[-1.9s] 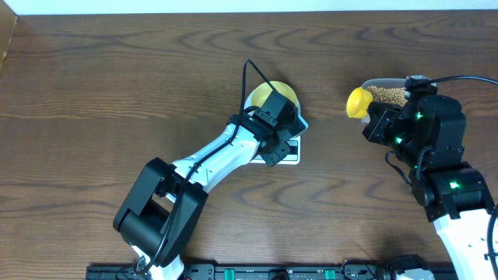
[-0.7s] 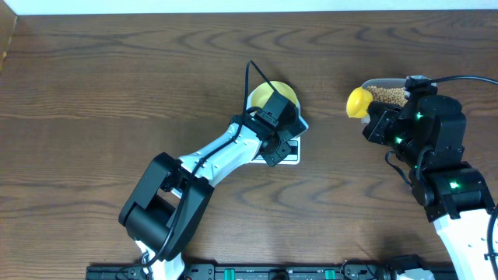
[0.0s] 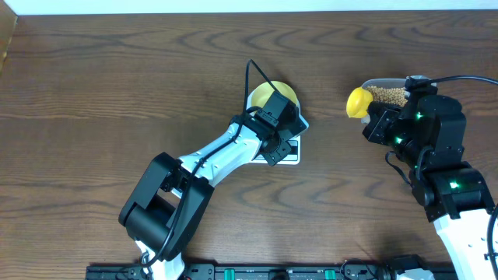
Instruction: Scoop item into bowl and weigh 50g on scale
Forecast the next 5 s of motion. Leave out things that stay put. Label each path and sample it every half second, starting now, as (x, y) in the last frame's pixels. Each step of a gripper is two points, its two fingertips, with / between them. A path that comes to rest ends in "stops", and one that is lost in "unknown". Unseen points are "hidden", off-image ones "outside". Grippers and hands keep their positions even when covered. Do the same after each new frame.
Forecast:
robot's left gripper: (278, 145)/(279, 146) (278, 145)/(279, 146) (278, 146)/(278, 147) (278, 146)/(278, 147) (278, 146)/(279, 147) (277, 147)/(278, 148) (277, 148)/(278, 149) (277, 148)/(278, 149) (277, 147)/(278, 148) (279, 141)/(279, 142) (267, 134)/(268, 135)

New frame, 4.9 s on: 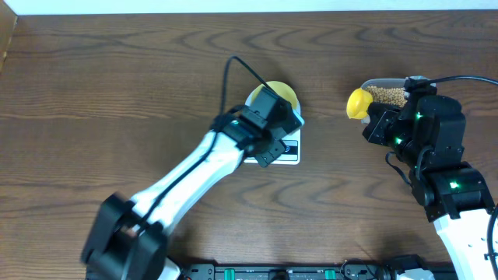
yellow scoop: (364, 105) (366, 105) (368, 105) (369, 105) (369, 105) (369, 105) (368, 106) (368, 108) (370, 116) (368, 123) (366, 128)
robot's left gripper: (272, 141)/(273, 142) (207, 103)/(237, 127) (209, 112)/(236, 139) stops
robot's right gripper: (371, 106)/(371, 106) (373, 106)/(373, 106) (375, 106)/(375, 106) (375, 106)/(375, 106) (375, 106)/(375, 106) (375, 106)/(375, 106) (375, 107)/(375, 107) (373, 108)/(373, 108) (374, 113)/(374, 113) (372, 122)/(372, 122) (368, 128)/(368, 128)

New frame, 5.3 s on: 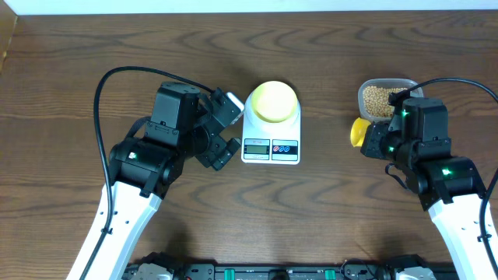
yellow scoop: (365, 133) (366, 137) (364, 127) (365, 121) (365, 114) (363, 112) stops
robot's left gripper: (209, 111)/(236, 140) (209, 111)/(236, 140) (209, 111)/(236, 140) (209, 111)/(236, 140) (210, 108)/(238, 137) (228, 107)/(253, 131) (251, 118)/(273, 141) (259, 120)/(282, 143) (255, 121)/(279, 143) (250, 126)/(277, 149) (245, 129)/(276, 144)
robot's right gripper: (368, 130)/(368, 130) (368, 132)/(368, 132) (367, 122)/(367, 122) (367, 119)/(367, 119) (367, 113)/(367, 113) (365, 111)/(365, 111) stops

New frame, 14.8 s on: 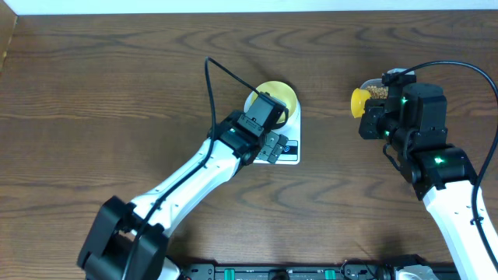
yellow scoop: (365, 103) (365, 102) (366, 101) (366, 100) (382, 101) (392, 106) (394, 103) (399, 102) (402, 101) (395, 100) (391, 100)
robot's left gripper: (244, 123)/(275, 142) (236, 117)/(271, 138) (230, 122)/(267, 146) (226, 124)/(264, 148) stops
robot's right gripper: (367, 103)/(367, 103) (367, 103)/(367, 103) (367, 103)/(367, 103) (367, 101)/(367, 101) (385, 102)/(385, 102) (402, 106)/(402, 106) (397, 106)/(397, 106) (405, 107)/(405, 107) (404, 109)/(404, 109) (392, 113)/(392, 113) (389, 114)/(389, 114)

